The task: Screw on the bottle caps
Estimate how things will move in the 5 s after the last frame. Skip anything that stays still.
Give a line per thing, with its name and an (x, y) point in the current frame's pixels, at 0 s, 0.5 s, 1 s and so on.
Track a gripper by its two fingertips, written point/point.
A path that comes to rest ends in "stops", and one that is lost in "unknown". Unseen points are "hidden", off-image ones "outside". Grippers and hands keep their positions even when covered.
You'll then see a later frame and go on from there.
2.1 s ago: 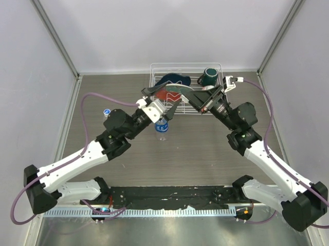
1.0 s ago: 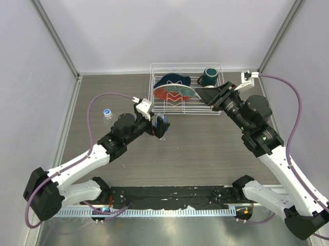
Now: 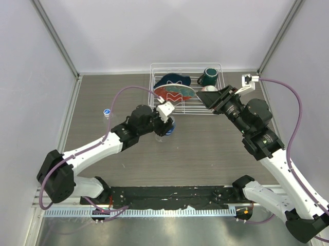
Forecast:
clear bottle with blue label: (166, 129) (160, 155) (155, 161) (152, 165) (153, 164) (152, 165) (153, 163) (154, 163) (162, 151) (165, 115) (166, 112)
robot's left gripper: (168, 119)/(173, 126) (176, 148)/(178, 156) (172, 149)/(177, 165) (160, 143)/(161, 162) (140, 155)/(136, 173) (144, 149)/(139, 167) (140, 157)/(134, 174) (142, 156)/(137, 171) (147, 151)/(147, 163) (159, 119)/(166, 132) (168, 120)/(174, 132)
robot's right gripper: (199, 93)/(202, 94) (200, 94)/(204, 96) (200, 95)/(204, 96) (201, 94)/(205, 96) (200, 94)/(204, 95) (199, 95)/(203, 96) (198, 95)/(202, 96) (198, 95)/(201, 96) (197, 94)/(201, 95) (202, 81)/(206, 80) (184, 80)/(187, 76)

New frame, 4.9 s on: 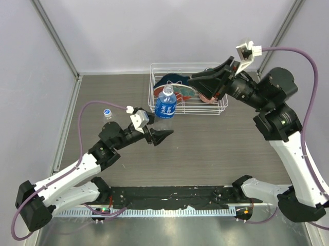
clear bottle with blue label: (165, 110) (170, 118) (170, 118) (169, 118) (168, 118) (169, 119) (168, 119) (167, 119) (167, 120) (165, 116) (162, 114)
robot's left gripper: (166, 117)/(173, 130) (171, 126)/(175, 139) (172, 126)/(176, 139) (172, 126)/(176, 140) (172, 126)/(176, 140) (171, 128)/(175, 141) (170, 129)/(174, 141) (169, 128)/(174, 141) (169, 128)/(173, 141) (167, 124)/(173, 136) (161, 119)/(170, 129)
robot's right gripper: (189, 80)/(192, 75) (173, 88)/(175, 82) (167, 96)/(169, 89) (171, 92)/(173, 86) (165, 93)/(168, 87) (166, 94)/(169, 87) (168, 92)/(172, 86) (164, 95)/(167, 89) (164, 97)/(167, 91) (162, 93)/(166, 88) (157, 92)/(163, 88)

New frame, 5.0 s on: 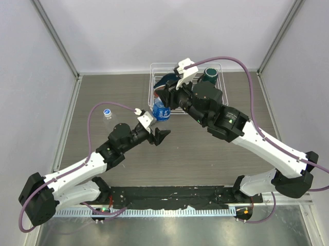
clear bottle with blue label: (161, 114) (160, 113) (161, 119) (161, 125) (163, 130) (163, 132) (162, 127) (162, 124) (161, 121) (160, 119) (157, 118)
robot's left gripper: (161, 119)/(170, 129) (159, 119)/(168, 128) (163, 125)/(170, 135) (166, 130)/(171, 142) (168, 136)/(172, 148) (168, 137)/(171, 150) (164, 135)/(170, 146) (162, 133)/(169, 143) (162, 126)/(169, 137) (162, 125)/(169, 135) (161, 121)/(168, 133)
robot's right gripper: (157, 91)/(164, 88) (155, 90)/(162, 88) (150, 100)/(156, 95) (151, 108)/(155, 102) (155, 113)/(159, 106) (156, 113)/(160, 107) (155, 108)/(161, 103) (158, 103)/(164, 100) (155, 101)/(166, 95) (152, 102)/(167, 92) (160, 115)/(172, 96)

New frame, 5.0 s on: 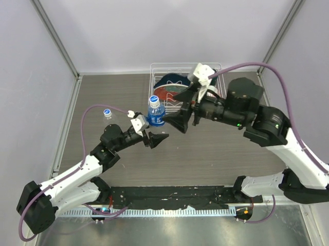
clear bottle with blue label: (157, 117) (159, 123) (163, 125) (165, 125) (165, 124) (165, 121) (164, 116) (159, 114) (159, 115) (158, 112) (157, 111)
blue and white bottle cap: (154, 100) (156, 106) (160, 106) (162, 105) (162, 104) (164, 100) (166, 96) hidden hidden hidden (154, 92)
robot's left gripper: (162, 122)/(168, 134) (167, 128)/(170, 142) (171, 133)/(173, 147) (173, 132)/(174, 146) (172, 131)/(174, 145) (170, 128)/(174, 141) (166, 121)/(172, 133) (163, 119)/(170, 129) (161, 122)/(168, 132) (159, 116)/(167, 126) (160, 115)/(167, 126)
robot's right gripper: (163, 115)/(173, 96) (168, 109)/(170, 89) (165, 111)/(160, 93) (160, 108)/(157, 97) (159, 107)/(157, 101) (159, 103)/(159, 97) (164, 95)/(167, 90) (149, 94)/(154, 91) (154, 93)/(161, 91) (151, 89)/(164, 85) (155, 94)/(170, 82)

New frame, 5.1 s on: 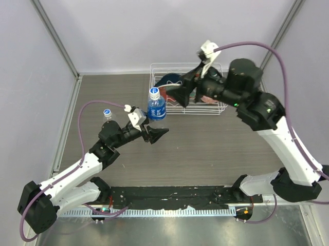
clear bottle with blue label: (157, 111) (162, 119) (166, 124) (167, 121) (167, 120) (165, 117) (163, 114) (159, 115) (157, 114) (158, 119) (161, 127)
blue and white bottle cap: (154, 92) (162, 100) (167, 105) (168, 102) (167, 101) (165, 97) (162, 92) hidden hidden hidden (160, 111)
robot's left gripper: (161, 117)/(168, 128) (168, 130)/(170, 143) (171, 131)/(173, 144) (172, 128)/(174, 141) (172, 128)/(174, 141) (171, 127)/(174, 139) (166, 121)/(172, 132) (162, 120)/(169, 130) (161, 121)/(168, 131) (160, 114)/(168, 125) (168, 132)/(170, 146)
robot's right gripper: (166, 92)/(178, 79) (170, 102)/(169, 88) (169, 104)/(163, 91) (167, 105)/(162, 95) (164, 105)/(162, 99) (162, 101)/(161, 95) (156, 95)/(159, 89) (152, 95)/(158, 92) (152, 94)/(159, 91) (143, 106)/(160, 92) (161, 106)/(167, 86)

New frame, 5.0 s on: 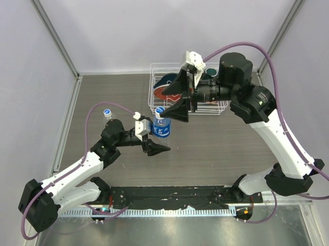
clear bottle with blue label: (161, 128) (162, 129) (162, 129) (162, 127) (161, 118) (159, 118) (158, 116) (159, 117) (161, 120) stops
blue and white bottle cap: (160, 111) hidden (159, 110) (159, 108) hidden hidden hidden hidden hidden (164, 102) (164, 101)
robot's left gripper: (169, 134)/(170, 147) (169, 135)/(170, 149) (169, 135)/(170, 148) (169, 133)/(170, 146) (165, 126)/(170, 137) (161, 125)/(167, 136) (160, 121)/(167, 132) (163, 123)/(168, 135) (166, 129)/(169, 142) stops
robot's right gripper: (161, 113)/(162, 93) (155, 117)/(151, 107) (154, 117)/(152, 108) (154, 115)/(152, 109) (154, 99)/(156, 94) (154, 97)/(162, 95) (149, 99)/(168, 94) (167, 91)/(178, 78) (165, 108)/(164, 94) (164, 106)/(160, 96) (162, 106)/(157, 95)

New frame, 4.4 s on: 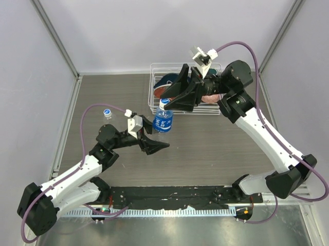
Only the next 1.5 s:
robot's right gripper: (164, 106)/(161, 96) (162, 106)/(157, 94) (160, 104)/(158, 99) (158, 99)/(158, 94)

